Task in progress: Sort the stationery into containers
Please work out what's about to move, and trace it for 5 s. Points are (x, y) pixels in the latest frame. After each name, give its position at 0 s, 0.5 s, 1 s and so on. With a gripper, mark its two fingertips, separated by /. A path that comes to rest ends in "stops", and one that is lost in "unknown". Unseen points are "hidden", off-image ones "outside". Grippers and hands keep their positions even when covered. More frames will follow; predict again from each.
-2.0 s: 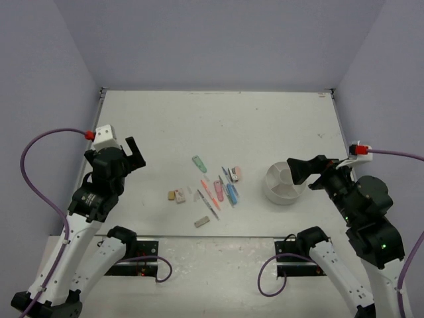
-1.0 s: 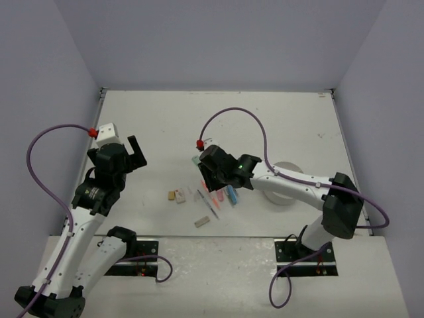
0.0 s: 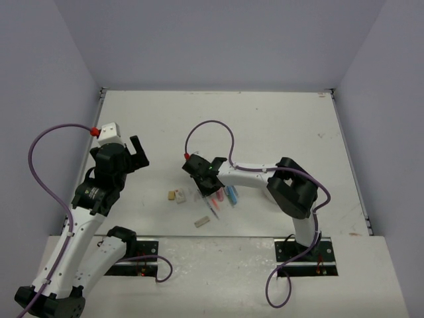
orange pen: (211, 195) (224, 189) (239, 182) (255, 179) (256, 183) (256, 185) (254, 186) (243, 187) (219, 194) (211, 195) (215, 189)
clear pinkish pen cap: (189, 190) (189, 190) (189, 190) (189, 190) (189, 190) (189, 190) (189, 190) hidden (203, 158) (205, 159) (208, 162)
robot's left gripper: (117, 159)/(142, 151) (119, 159)/(144, 151) (158, 156)/(181, 150) (187, 170)/(196, 167) (188, 180)/(191, 179) (187, 184)/(190, 183) (186, 188)/(189, 187) (188, 185)/(188, 185) (199, 154)/(199, 154) (205, 155)/(205, 155) (207, 158)/(208, 158)
robot's right gripper: (208, 193)/(210, 192) (208, 191)/(210, 190) (222, 168)/(224, 167) (254, 176)/(256, 175) (255, 180)/(257, 179) (254, 181)/(256, 180) (252, 181)/(254, 181) (241, 184)/(243, 183) (212, 197)/(213, 196) (210, 191)/(211, 190) (213, 187)/(214, 186)

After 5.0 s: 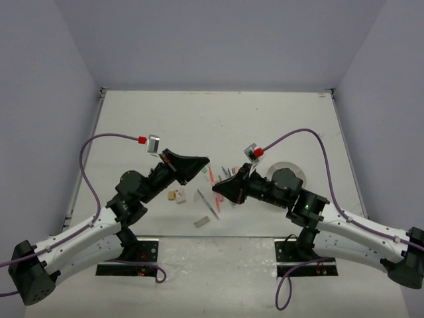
orange pen: (215, 189) (216, 189) (213, 180) (211, 176) (210, 176) (210, 175) (211, 173) (208, 166) (204, 162) (205, 159) (205, 153)
clear pinkish pen cap: (208, 162) (211, 163) (207, 159) (205, 157) (205, 156) (204, 156) hidden hidden hidden hidden (208, 136)
robot's left gripper: (207, 158)/(208, 158) (211, 161)/(211, 161) (211, 160)/(212, 160) (212, 163)/(213, 164) (211, 159)/(214, 163) (207, 144)/(214, 151) (217, 150)/(217, 151) (213, 143)/(213, 143) (212, 142)/(212, 142) (210, 139)/(214, 141) (202, 131)/(219, 136)
robot's right gripper: (213, 187)/(214, 186) (215, 186)/(216, 185) (213, 180)/(214, 179) (210, 175)/(211, 174) (202, 181)/(203, 180) (202, 182)/(203, 181) (203, 180)/(204, 179) (201, 169)/(202, 168) (199, 168)/(199, 167) (195, 167)/(196, 166) (194, 157)/(194, 156)

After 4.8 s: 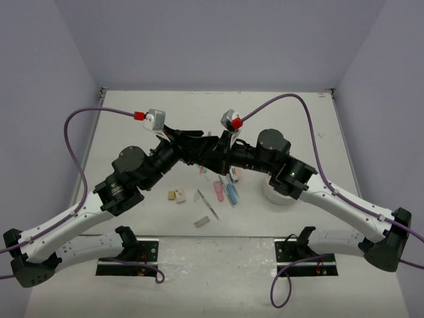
orange pen: (205, 153) (203, 154) (202, 158) (241, 157) hidden hidden hidden (289, 172) stops
clear pinkish pen cap: (209, 136) (206, 136) hidden (274, 142) hidden hidden hidden hidden hidden (292, 162) (292, 162)
robot's left gripper: (204, 132)/(219, 138) (200, 130)/(216, 135) (198, 127)/(212, 132) (173, 128)/(197, 130) (150, 145)/(176, 147) (153, 151)/(179, 154) (156, 152)/(181, 156) (156, 156)/(182, 154) (145, 159)/(171, 152) (137, 159)/(164, 155) (141, 163)/(167, 162)
robot's right gripper: (194, 159)/(195, 158) (192, 159)/(193, 158) (193, 168)/(194, 166) (217, 164)/(218, 163) (299, 152)/(301, 153) (295, 158)/(296, 159) (281, 161)/(299, 168) (273, 145)/(294, 150) (225, 172)/(233, 170) (201, 197)/(208, 194) (205, 200)/(207, 199)

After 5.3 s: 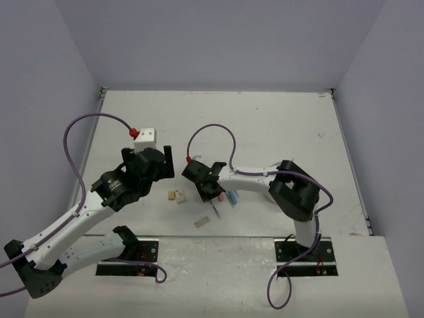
grey-blue pen: (211, 203) (212, 203) (213, 204) (222, 195) (234, 188) (238, 190) (239, 190) (239, 191) (232, 194) (224, 199) (218, 198)
robot's left gripper: (142, 164)/(168, 162) (144, 164)/(171, 164) (149, 165)/(175, 164) (169, 173)/(187, 170) (189, 188)/(193, 188) (191, 195)/(195, 194) (193, 195)/(196, 195) (192, 197)/(195, 197) (192, 195)/(192, 195) (194, 164)/(195, 164) (206, 163)/(207, 163)
robot's right gripper: (208, 198)/(211, 196) (209, 199)/(213, 197) (211, 203)/(213, 202) (219, 189)/(221, 188) (237, 186)/(238, 186) (240, 188)/(241, 188) (240, 190)/(242, 189) (240, 190)/(242, 189) (237, 191)/(238, 191) (220, 200)/(221, 199) (212, 200)/(213, 199)

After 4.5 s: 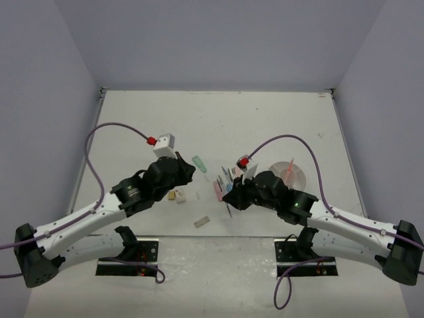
grey-blue pen: (224, 199) (218, 198) (214, 198) stops
robot's left gripper: (193, 167)/(194, 167) (206, 163)/(206, 163) (209, 164)/(209, 165) (208, 166)/(208, 166) (209, 167)/(209, 167) (209, 166)/(209, 166) (208, 166)/(209, 166) (209, 167)/(209, 167) (208, 166)/(209, 166) (205, 164)/(205, 164) (205, 164)/(205, 164)
robot's right gripper: (223, 198)/(224, 197) (212, 200)/(213, 199) (213, 196)/(213, 195) stops

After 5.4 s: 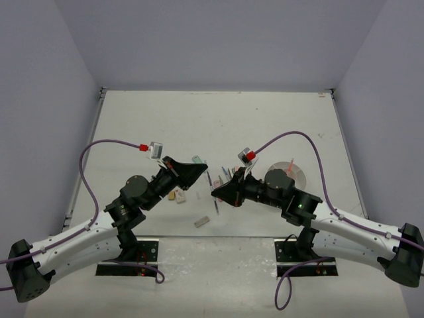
grey-blue pen: (213, 193) (213, 192) (213, 188) (212, 183) (213, 181) (214, 181) (213, 178) (212, 175) stops
clear greyish pen cap: (206, 166) (207, 166) (207, 165) (208, 162) (209, 162) (210, 162) (210, 159) (208, 156) stops
robot's left gripper: (206, 164)/(206, 164) (207, 165)/(207, 166) (208, 165)/(208, 165) (209, 162)/(209, 162) (209, 161)/(209, 161) (210, 163)/(210, 163) (211, 160)/(212, 161) (214, 166)/(214, 167) (212, 168)/(213, 169) (204, 152)/(213, 159) (203, 150)/(211, 156)
robot's right gripper: (212, 192)/(213, 191) (212, 192)/(213, 191) (212, 185)/(213, 184) (211, 180)/(212, 180) (213, 179)/(214, 179) (214, 180)/(215, 179) (213, 177)/(214, 176) (212, 174)/(213, 173) (202, 182)/(202, 181) stops

